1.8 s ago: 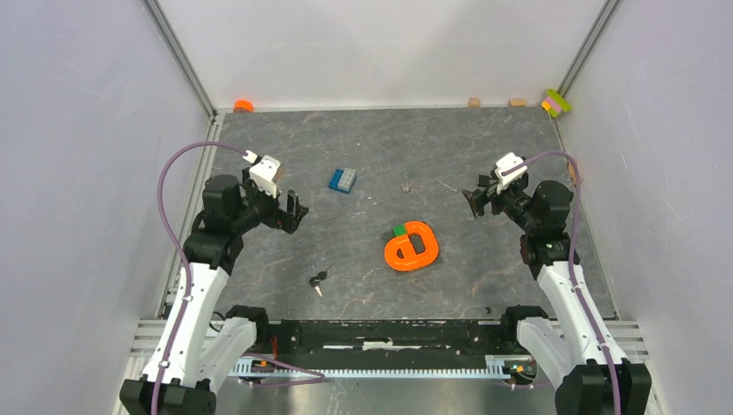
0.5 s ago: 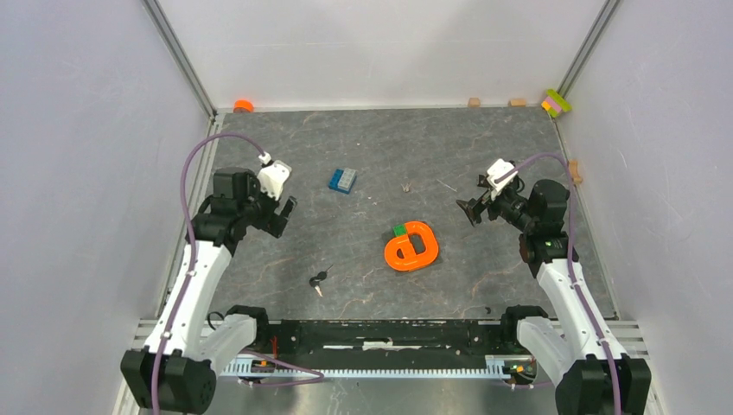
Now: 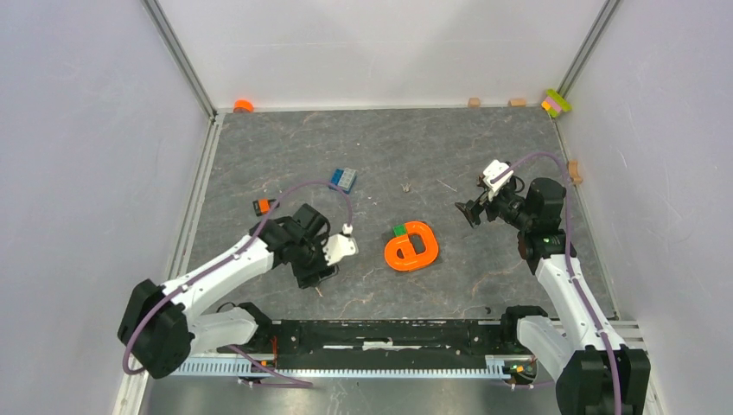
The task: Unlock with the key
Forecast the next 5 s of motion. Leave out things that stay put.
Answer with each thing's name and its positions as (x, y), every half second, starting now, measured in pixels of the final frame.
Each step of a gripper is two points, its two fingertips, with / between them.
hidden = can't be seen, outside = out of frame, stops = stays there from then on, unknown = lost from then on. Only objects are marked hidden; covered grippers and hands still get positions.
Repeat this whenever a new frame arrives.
black-headed keys: (318, 281) (318, 281) (318, 282) (343, 271) (367, 256) (381, 240) (389, 230) (390, 230) (391, 230) (391, 228) (394, 224)
robot's left gripper: (312, 264)/(317, 283) (318, 271)/(320, 283) (318, 277)/(319, 280) (337, 272)/(337, 272) (368, 260)/(368, 260) (384, 233)/(384, 233) (392, 222)/(392, 222) (390, 223)/(390, 223) (390, 224)/(390, 224) (387, 222)/(387, 222) (383, 221)/(383, 222)
robot's right gripper: (457, 202)/(480, 177) (457, 202)/(480, 177) (456, 202)/(480, 177) (456, 202)/(480, 177) (443, 215)/(462, 186) (401, 235)/(402, 205) (389, 238)/(387, 225) (391, 242)/(389, 230) (391, 238)/(390, 231) (392, 232)/(392, 232) (397, 226)/(397, 226)

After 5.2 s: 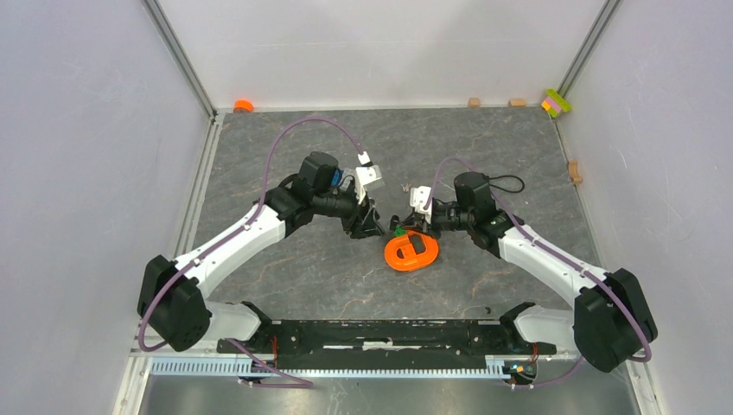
black-headed keys: (396, 222) (391, 226) (392, 224) (393, 224) (393, 224) (393, 225) (393, 225) (391, 227) (306, 203) (255, 201) (239, 208)
robot's left gripper: (379, 217)/(385, 232) (388, 206)/(396, 218) (396, 214)/(400, 218) (397, 213)/(402, 219) (397, 214)/(401, 217) (397, 218)/(399, 220) (398, 219)/(399, 220) (397, 218)/(397, 218) (320, 181)/(320, 181) (248, 197)/(248, 197) (242, 200)/(242, 200)
robot's right gripper: (400, 225)/(400, 225) (402, 222)/(402, 222) (402, 221)/(402, 221) (402, 222)/(402, 222) (401, 223)/(401, 223) (402, 223)/(402, 223) (402, 224)/(402, 223) (401, 234)/(405, 211) (386, 225)/(389, 193) (385, 235)/(388, 204) (386, 238)/(388, 206)

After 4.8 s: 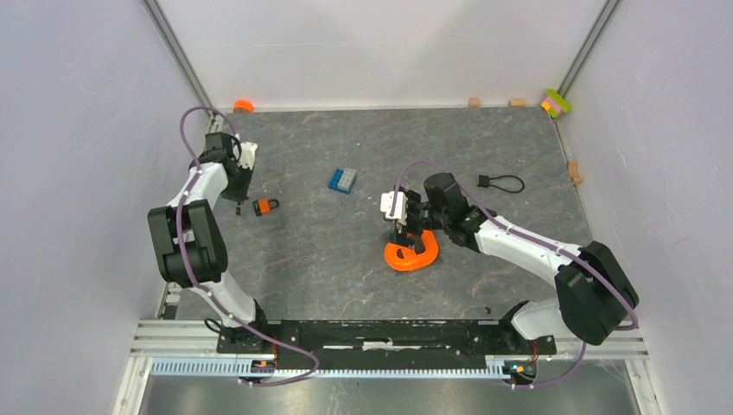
black-headed keys: (238, 209) (240, 208) (266, 215) (294, 223) (295, 215) (280, 210) (277, 214) (276, 216) (277, 215) stops
orange and black padlock: (266, 206) (266, 206) (289, 213) (314, 220) (329, 224) (329, 224) (329, 224) (329, 224) (332, 226) (361, 233) (371, 232)
robot's left gripper: (242, 200)/(242, 200) (246, 200)/(246, 200) (256, 199)/(256, 199) (295, 213)/(295, 213) (301, 207)/(301, 207) (280, 197)/(280, 197) (277, 199)/(277, 199) (276, 201)/(276, 201) (277, 202)/(277, 202) (284, 203)/(284, 203) (284, 202)/(284, 202)
robot's right gripper: (386, 237)/(389, 206) (386, 238)/(388, 207) (386, 238)/(388, 207) (386, 238)/(388, 206) (372, 235)/(375, 203) (332, 234)/(329, 204) (335, 241)/(325, 214) (333, 241)/(323, 217) (335, 238)/(331, 224) (364, 236)/(369, 224) (358, 235)/(368, 211)

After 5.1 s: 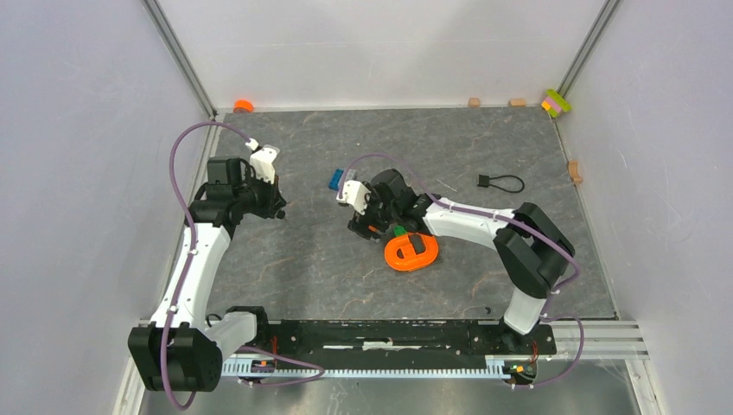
black-headed keys: (282, 212) (283, 212) (284, 212) (285, 212) (286, 212) (286, 212) (286, 213) (286, 213) (294, 213) (323, 211) (346, 211)
orange and black padlock: (372, 232) (374, 235) (372, 233) (368, 226) (370, 227) (372, 226) (375, 226) (375, 225) (377, 223) (387, 217) (397, 215)
robot's left gripper: (284, 202)/(284, 202) (286, 202)/(286, 202) (286, 202)/(286, 202) (287, 202)/(287, 202) (288, 202)/(288, 202) (288, 202)/(288, 202) (289, 203)/(289, 203) (289, 203)/(289, 203) (293, 204)/(293, 204) (319, 197)/(319, 197) (348, 198)/(348, 198)
robot's right gripper: (362, 232)/(369, 206) (378, 241)/(379, 215) (366, 234)/(366, 208) (361, 227)/(363, 202) (365, 233)/(366, 209) (366, 232)/(365, 214) (370, 231)/(368, 212) (367, 229)/(365, 214) (370, 230)/(368, 217) (378, 223)/(377, 208) (394, 226)/(392, 209)

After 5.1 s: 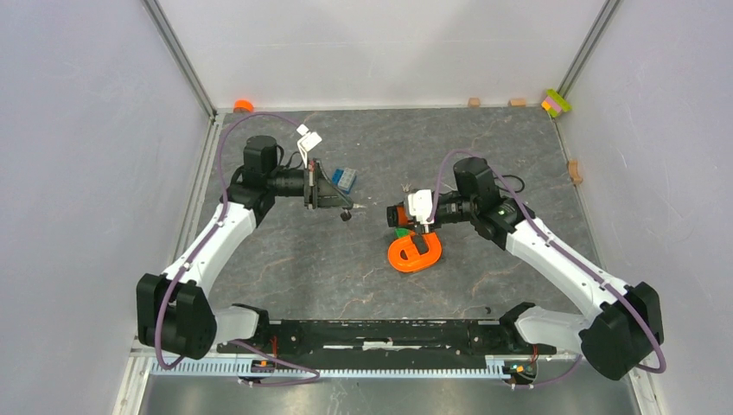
black-headed keys: (350, 212) (360, 224) (361, 233) (362, 244) (367, 239) (370, 234) hidden hidden (364, 223) (361, 232) (360, 239)
orange and black padlock: (400, 216) (411, 212) (412, 223) (411, 236) (409, 238) (405, 236) (405, 235) (403, 235) (392, 237) (386, 237) (385, 238)
robot's left gripper: (353, 202)/(353, 202) (362, 216)/(362, 216) (366, 223)/(366, 223) (367, 238)/(367, 238) (372, 229)/(372, 229) (374, 235)/(374, 235) (371, 212)/(371, 212) (365, 217)/(365, 217) (368, 223)/(368, 223) (362, 237)/(362, 237) (361, 244)/(361, 244)
robot's right gripper: (396, 224)/(395, 207) (408, 220)/(406, 203) (407, 235)/(404, 217) (409, 244)/(404, 227) (405, 247)/(401, 230) (402, 245)/(398, 229) (400, 243)/(397, 227) (400, 244)/(397, 229) (389, 247)/(384, 232) stops

